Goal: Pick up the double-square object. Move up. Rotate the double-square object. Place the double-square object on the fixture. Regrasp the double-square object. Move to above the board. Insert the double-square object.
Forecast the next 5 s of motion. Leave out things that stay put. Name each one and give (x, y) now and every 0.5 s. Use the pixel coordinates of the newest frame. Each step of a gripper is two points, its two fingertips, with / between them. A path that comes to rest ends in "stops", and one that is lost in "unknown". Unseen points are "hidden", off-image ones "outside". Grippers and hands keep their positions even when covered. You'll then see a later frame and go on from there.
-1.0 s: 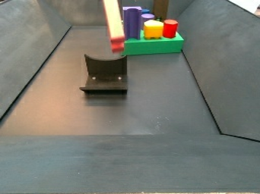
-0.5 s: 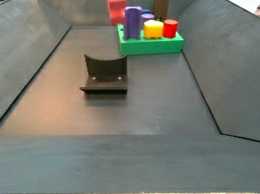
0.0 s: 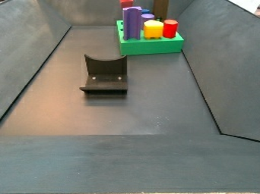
red double-square block: (126, 2) hidden hidden hidden hidden hidden (131, 3) (131, 6) (126, 10) (129, 12) (130, 13)

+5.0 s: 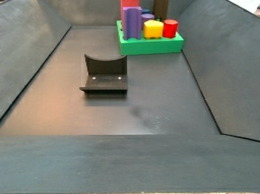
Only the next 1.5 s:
red double-square block: (130, 13) (128, 14) (127, 16) (126, 18)
gripper: outside outside (127, 6)/(128, 8) (128, 9)/(129, 12)

